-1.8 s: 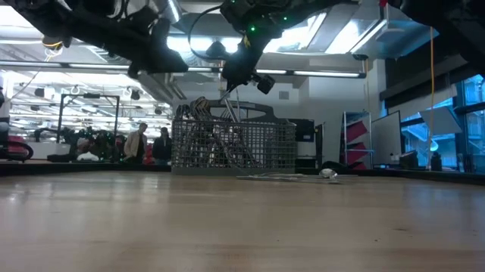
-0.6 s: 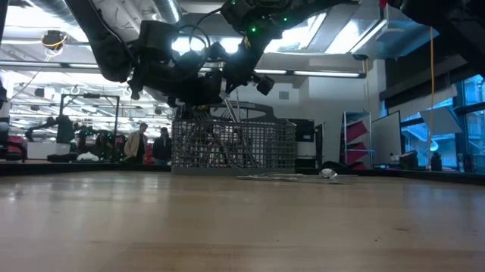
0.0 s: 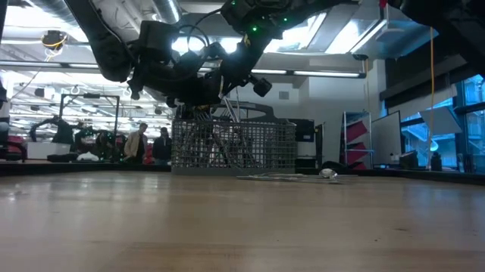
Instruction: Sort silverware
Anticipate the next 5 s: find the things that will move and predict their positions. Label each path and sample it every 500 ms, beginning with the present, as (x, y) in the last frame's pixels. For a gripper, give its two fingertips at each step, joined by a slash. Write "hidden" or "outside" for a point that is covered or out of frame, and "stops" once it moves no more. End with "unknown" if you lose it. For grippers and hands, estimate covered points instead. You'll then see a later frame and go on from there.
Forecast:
silver fork: (217, 105) (221, 113) (236, 119) (242, 122) (242, 122) (242, 122) (242, 122) (242, 122) (242, 122) (244, 119) (247, 114)
robot's left gripper: (218, 103)/(220, 103) (218, 104)/(220, 103) (218, 101)/(220, 100) (219, 100)/(221, 99) (227, 98)/(229, 97) (232, 99)/(234, 98) (234, 103)/(236, 102) (234, 103)/(236, 102) (234, 103)/(236, 101) (234, 101)/(236, 100) (237, 82)/(238, 80)
robot's right gripper: (224, 93)/(223, 92) (226, 95)/(219, 89) (229, 87)/(224, 82) (246, 63)/(245, 59) (266, 89)/(268, 90) (267, 103)/(264, 102) (269, 115)/(265, 113) (269, 118)/(266, 116) (269, 126)/(266, 124) (275, 127)/(275, 126) (280, 113)/(280, 113)

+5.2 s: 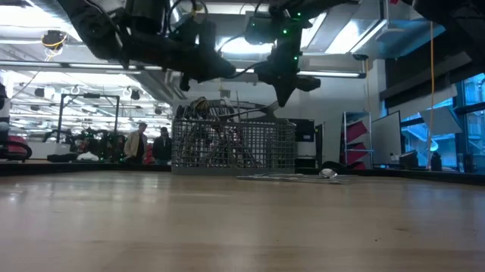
silver fork: (249, 112) (254, 110) (236, 108) (236, 107) (234, 106) (231, 104) stops
robot's left gripper: (234, 71)/(235, 69) (191, 68)/(191, 68) (181, 59)/(181, 59) (178, 66)/(178, 66) (178, 66)/(178, 66) (178, 66)/(178, 66) (150, 50)/(150, 50) (141, 66)/(141, 66) (138, 93)/(138, 93) (135, 104)/(135, 103) (135, 104)/(135, 103)
robot's right gripper: (282, 106)/(282, 106) (281, 93)/(281, 93) (262, 90)/(261, 90) (257, 92)/(256, 92) (248, 87)/(248, 87) (244, 87)/(244, 87) (241, 85)/(241, 85) stops

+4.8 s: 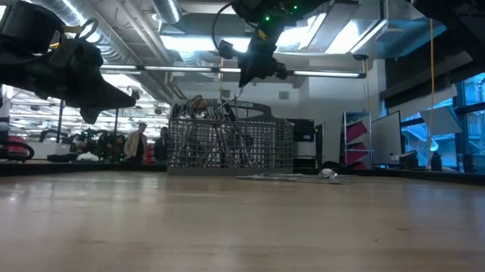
silver fork: (228, 103) (228, 104) (217, 137) stops
robot's right gripper: (240, 86)/(240, 86) (241, 86)/(240, 86) (249, 79)/(233, 75) (247, 64)/(240, 49) (205, 64)/(211, 56) (202, 68)/(206, 64) (232, 24)/(237, 28) (290, 4)/(290, 17) (314, 58)/(317, 72) (319, 123)/(323, 129) (294, 134)/(299, 135)

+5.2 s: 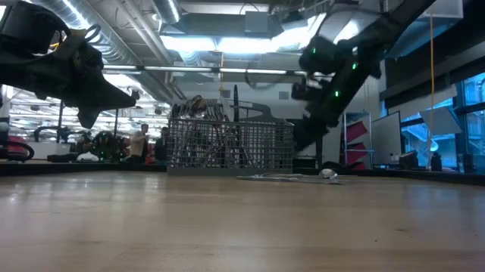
silver table knife: (307, 177) (307, 177) (307, 177) (317, 176) (328, 175) (344, 175) (375, 170) (374, 145) (357, 118) (340, 92) (321, 81)
silver spoon: (329, 176) (329, 176) (329, 176) (343, 178) (356, 179) (373, 181) (393, 181) stops
robot's right gripper: (296, 150)/(299, 149) (306, 171)/(308, 169) (304, 183)/(305, 181) (307, 186)/(308, 185) (313, 181)/(313, 181) (340, 177)/(340, 177) (376, 175)/(376, 176) (373, 144)/(373, 144) (380, 125)/(380, 125) (346, 88)/(346, 88) (310, 76)/(310, 76)

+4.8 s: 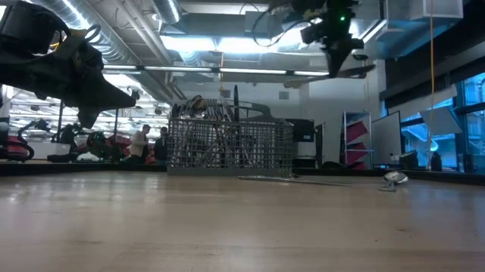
silver table knife: (330, 76) (307, 88) (284, 101) (261, 114) (257, 134) stops
robot's left gripper: (135, 104)/(135, 103) (135, 104)/(135, 104) (135, 104)/(135, 104) (135, 104)/(135, 104) (135, 104)/(135, 104) (135, 105)/(135, 104) (138, 98)/(138, 98) (141, 63)/(141, 62) (142, 35)/(142, 34) (146, 50)/(146, 50) (147, 52)/(147, 51)
robot's right gripper: (332, 78)/(332, 78) (284, 72)/(284, 72) (274, 94)/(273, 93) (269, 103)/(267, 102) (271, 101)/(267, 100) (267, 75)/(265, 75) (290, 62)/(289, 61) (293, 90)/(288, 92) (302, 131)/(292, 132) (295, 152)/(285, 152) (297, 159)/(289, 159)

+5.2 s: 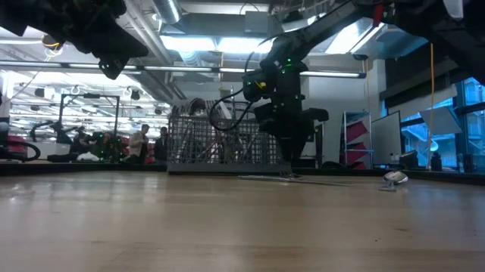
silver spoon: (393, 181) (393, 181) (393, 181) (393, 181) (393, 181) (393, 181) (389, 181) (386, 181) (381, 180) (372, 177) (354, 165)
robot's right gripper: (297, 159)/(289, 160) (300, 158)/(292, 160) (307, 150)/(299, 152) (368, 139)/(361, 144) (389, 153)/(400, 154) (383, 165)/(401, 165) (373, 186)/(392, 187) (373, 186)/(391, 187) (378, 185)/(379, 185) (376, 183)/(377, 184) (346, 166)/(347, 166)

